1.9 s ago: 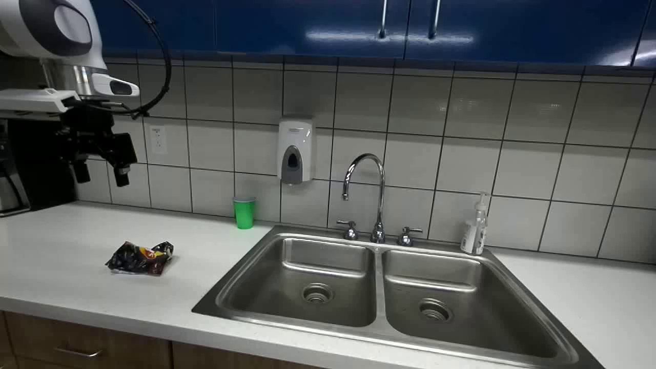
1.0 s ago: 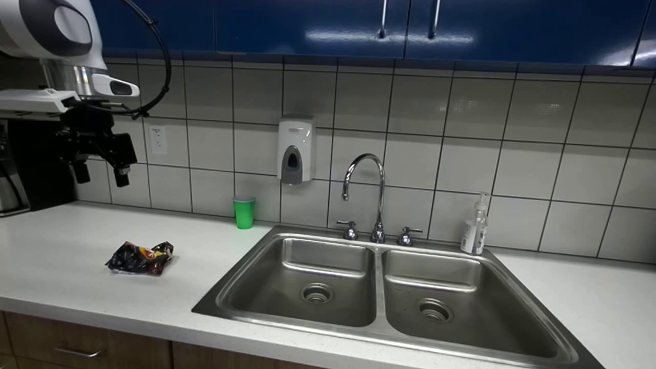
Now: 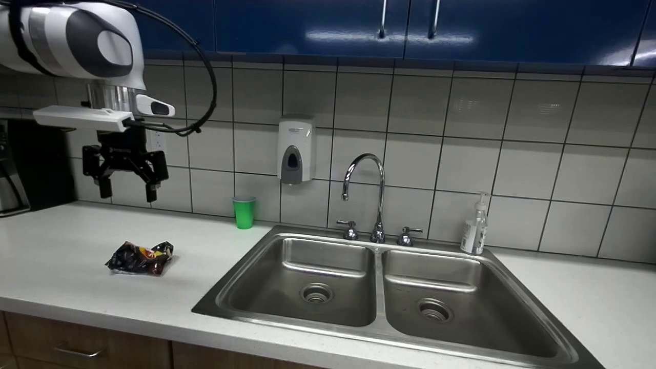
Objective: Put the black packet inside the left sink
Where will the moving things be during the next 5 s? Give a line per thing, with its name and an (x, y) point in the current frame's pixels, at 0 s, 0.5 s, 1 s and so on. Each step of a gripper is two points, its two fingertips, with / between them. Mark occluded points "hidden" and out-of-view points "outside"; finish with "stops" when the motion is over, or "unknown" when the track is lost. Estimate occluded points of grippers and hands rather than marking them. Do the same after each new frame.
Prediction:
gripper: (152, 200)/(109, 198) (167, 218)/(121, 214) (177, 222)/(131, 220) (181, 226)/(139, 227) (177, 230)/(139, 232) (164, 232)/(127, 235) (164, 238)/(131, 244) (160, 241)/(128, 247) (158, 244)/(125, 250) (153, 248)/(126, 253) (144, 252)/(136, 254)

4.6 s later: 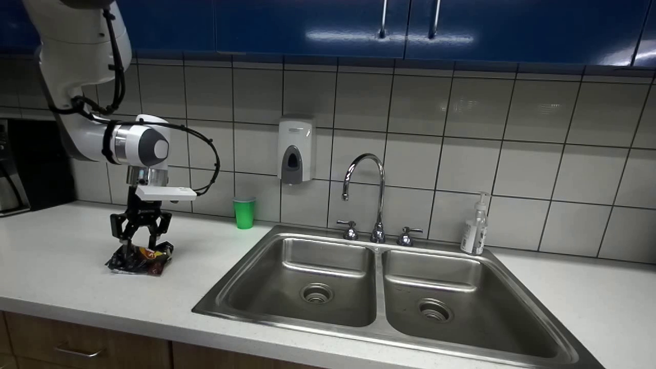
black snack packet: (139, 258) (149, 251) (158, 243) (169, 235) (193, 235) (222, 240) (253, 249) (286, 265) (298, 279) (305, 291) (312, 304)
gripper: (151, 249)/(128, 254) (142, 253)/(138, 253) (148, 247)/(148, 247) (172, 228)/(172, 228) (195, 226)/(195, 226) (223, 231)/(223, 231) (252, 243)/(252, 243) (287, 257)/(286, 257) (301, 277)/(301, 277) (303, 295)/(303, 295) (310, 303)/(309, 304)

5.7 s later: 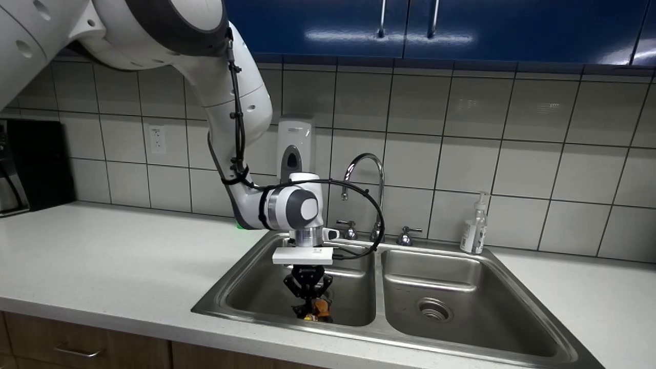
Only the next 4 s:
gripper: (310, 313)/(310, 313) (311, 315)/(307, 315) (324, 309)/(301, 309) (340, 277)/(308, 279) (329, 254)/(298, 257) (296, 243)/(265, 245) (262, 236)/(229, 237) (236, 232)/(201, 232) (217, 233)/(181, 232)

